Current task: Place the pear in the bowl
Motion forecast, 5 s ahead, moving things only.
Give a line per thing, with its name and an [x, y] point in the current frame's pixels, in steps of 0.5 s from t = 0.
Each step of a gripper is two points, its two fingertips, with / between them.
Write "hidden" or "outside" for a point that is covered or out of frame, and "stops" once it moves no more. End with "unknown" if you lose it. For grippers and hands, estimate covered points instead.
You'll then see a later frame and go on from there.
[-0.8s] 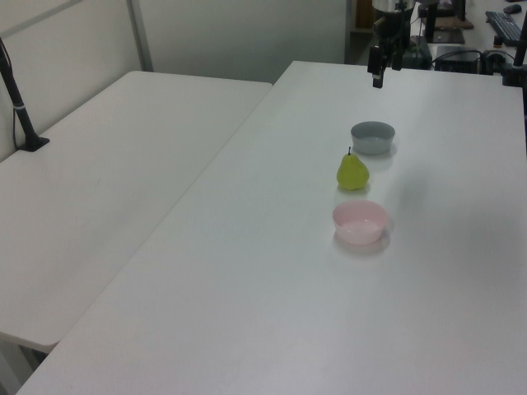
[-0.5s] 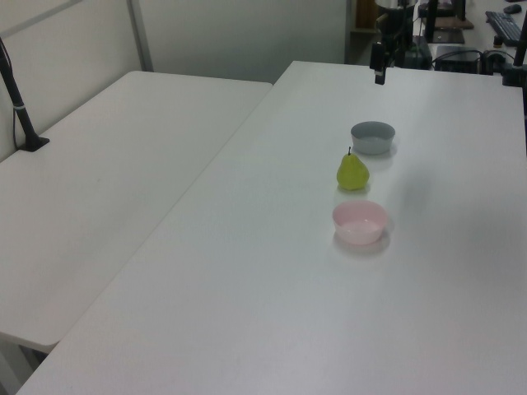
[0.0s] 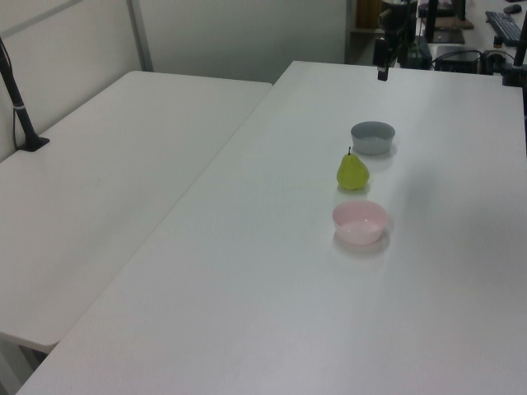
green pear: [352, 173] [352, 173] [352, 173] [352, 173] [352, 173] [352, 173] [352, 150] [353, 113] [352, 101] [350, 139] [358, 172]
gripper: [401, 64]/[383, 80] [398, 63]/[381, 78] [380, 87]/[365, 104] [357, 141]/[348, 163] [357, 158]/[354, 181] [357, 164]/[356, 186] [356, 164]/[356, 182] [360, 108]/[357, 122] [358, 100]/[357, 114] [353, 134]/[355, 151] [363, 168]/[367, 186]

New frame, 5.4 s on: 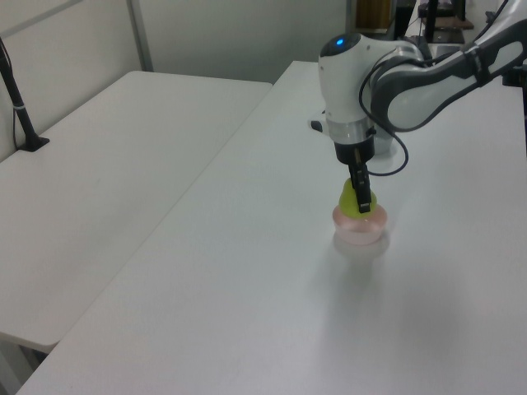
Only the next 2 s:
green pear: [357, 198] [358, 206] [357, 217] stops
gripper: [360, 191]/[365, 210] [360, 199]/[365, 219] [359, 193]/[365, 219] [360, 148]/[361, 171] [379, 84]/[374, 103]

